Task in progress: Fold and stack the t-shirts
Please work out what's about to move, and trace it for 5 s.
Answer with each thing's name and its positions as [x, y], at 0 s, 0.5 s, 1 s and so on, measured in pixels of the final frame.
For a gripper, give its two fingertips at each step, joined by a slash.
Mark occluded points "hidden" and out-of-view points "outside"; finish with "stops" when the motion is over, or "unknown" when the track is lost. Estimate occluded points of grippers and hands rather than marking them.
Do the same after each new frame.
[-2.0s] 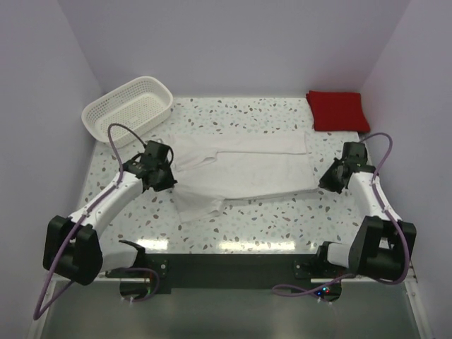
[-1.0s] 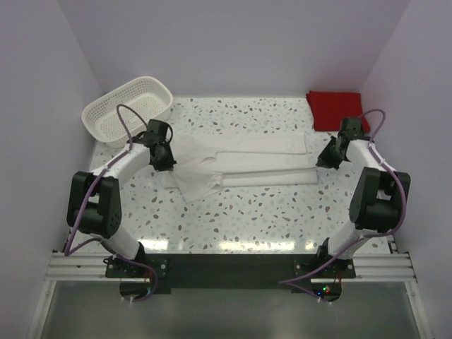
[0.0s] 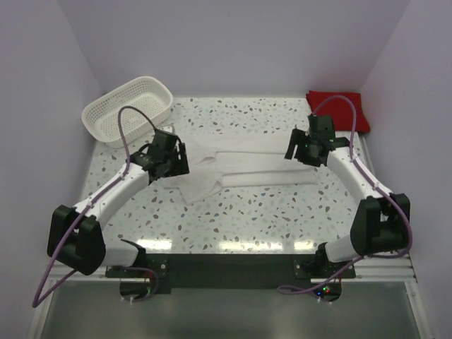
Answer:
white t-shirt: [237, 162] [237, 162] [237, 162] [239, 160] [239, 160] [239, 160] [239, 160] [236, 167] [235, 189] [236, 190] [241, 197]
robot's left gripper: [168, 172]/[186, 170] [183, 198]/[192, 197] [190, 201]/[190, 201] [195, 157]/[195, 157] [190, 144]/[195, 143] [175, 149]/[186, 147] [172, 177]/[176, 176] [164, 169]/[170, 169] [160, 146]/[178, 145] [187, 165]/[198, 164] [192, 166]/[202, 165]
robot's right gripper: [287, 157]/[304, 162] [283, 184]/[301, 186] [281, 190]/[299, 192] [280, 192]/[297, 193] [280, 193]/[297, 194] [283, 177]/[298, 180] [288, 174]/[300, 178] [270, 198]/[284, 201] [258, 225]/[273, 221] [259, 223]/[268, 219] [256, 241]/[264, 236]

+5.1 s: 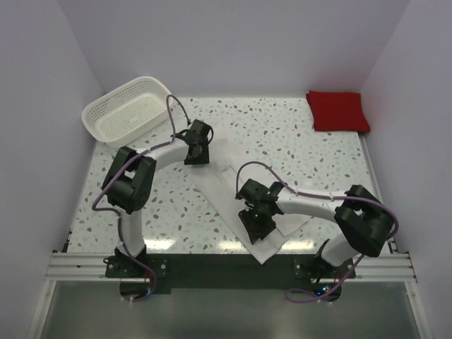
white t-shirt: [242, 198] [239, 187] [238, 186] [238, 186] [244, 175] [247, 170] [247, 170] [247, 170] [247, 170] [247, 172] [249, 180]
robot's left gripper: [194, 163]/[204, 162] [200, 135]/[216, 136] [179, 131]/[197, 130] [167, 172]/[185, 172] [168, 174]/[185, 174] [179, 182]/[196, 183] [194, 209]/[209, 210] [199, 222]/[213, 223] [204, 225]/[217, 226] [214, 230]/[216, 230] [206, 247]/[206, 247]
robot's right gripper: [252, 243]/[260, 238] [228, 213]/[236, 211] [240, 146]/[246, 147] [231, 133]/[235, 135] [248, 123]/[252, 128] [259, 123]/[268, 129] [266, 201]/[280, 203] [271, 226]/[283, 228] [275, 230]/[276, 230] [274, 231]/[274, 231] [274, 247]/[275, 247]

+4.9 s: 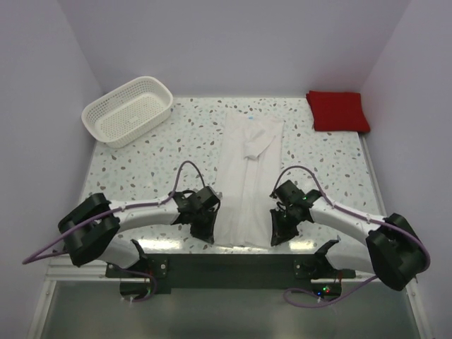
white t-shirt: [249, 182] [249, 173] [249, 166] [249, 164] [249, 163] [249, 163] [249, 163] [247, 168] [245, 170] [240, 169] [239, 169]
robot's left gripper: [212, 241]/[212, 241] [220, 201]/[220, 201] [222, 171]/[222, 171] [222, 163]/[222, 163] [211, 164]/[218, 165] [220, 181]/[227, 182] [218, 193]/[224, 193] [214, 200]/[220, 201] [212, 204]/[219, 204] [211, 205]/[217, 206] [202, 190]/[208, 189]
robot's right gripper: [272, 244]/[273, 244] [270, 211]/[271, 211] [279, 182]/[279, 182] [279, 175]/[279, 175] [274, 170]/[280, 170] [257, 172]/[258, 171] [255, 178]/[256, 178] [252, 150]/[256, 149] [230, 181]/[233, 180] [217, 158]/[221, 158] [252, 159]/[256, 160]

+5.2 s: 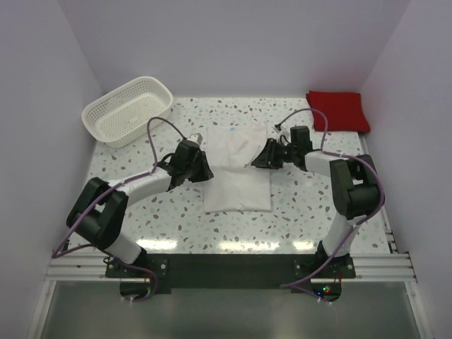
white t-shirt: [238, 169] [239, 168] [239, 168] [240, 169] [240, 169] [240, 169] [240, 169] [240, 169] [240, 169] [240, 171] [238, 189]
robot's left gripper: [208, 176]/[212, 175] [204, 170]/[207, 169] [215, 197]/[220, 197] [207, 209]/[211, 209] [191, 206]/[204, 205] [196, 209]/[209, 210] [198, 210]/[211, 211] [202, 209]/[213, 210] [206, 210]/[215, 211] [213, 211]/[213, 211] [192, 245]/[192, 245]
robot's right gripper: [252, 164]/[256, 165] [263, 161]/[267, 163] [249, 192]/[254, 194] [260, 201]/[266, 204] [271, 201]/[284, 201] [271, 207]/[283, 207] [274, 208]/[276, 208] [274, 208]/[274, 208] [274, 208]/[274, 208] [273, 211]/[273, 211] [271, 248]/[271, 248]

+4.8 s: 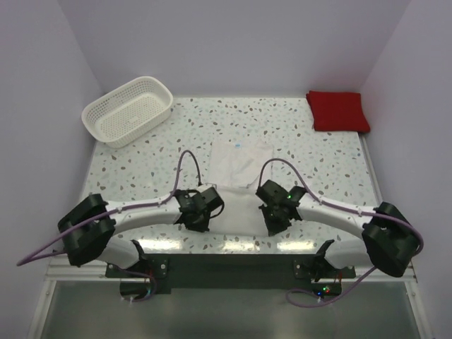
white t-shirt: [240, 189] [233, 191] [235, 187] [234, 177] [234, 175] [234, 175] [234, 174] [237, 168] stops
robot's left gripper: [202, 229]/[202, 229] [196, 211]/[196, 211] [200, 183]/[200, 183] [201, 164]/[201, 164] [199, 158]/[207, 158] [209, 157]/[213, 157] [220, 155]/[221, 155] [218, 150]/[220, 150] [214, 147]/[218, 147] [213, 180]/[214, 180] [203, 174]/[210, 172]
robot's right gripper: [270, 234]/[270, 234] [267, 219]/[267, 219] [271, 185]/[271, 185] [267, 166]/[267, 166] [265, 167]/[272, 168] [252, 160]/[256, 160] [249, 160]/[252, 161] [253, 146]/[256, 150] [253, 147]/[256, 150] [252, 173]/[255, 177] [240, 164]/[243, 167]

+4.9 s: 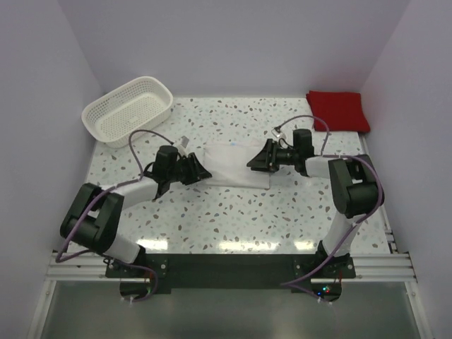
robot's left gripper: [205, 177]/[211, 175] [190, 172]/[203, 170] [196, 173]/[205, 172] [209, 173]/[212, 172] [198, 176]/[206, 174] [232, 164]/[245, 171] [258, 181]/[266, 190] [259, 185]/[264, 191] [259, 187]/[259, 187] [265, 182]/[265, 182] [264, 181]/[266, 183]
robot's right gripper: [246, 165]/[250, 168] [209, 178]/[214, 182] [209, 159]/[214, 162] [230, 144]/[235, 148] [236, 141]/[243, 145] [281, 155]/[299, 163] [290, 174]/[310, 184] [287, 184]/[306, 194] [279, 180]/[294, 192] [267, 164]/[274, 179] [261, 176]/[261, 176]

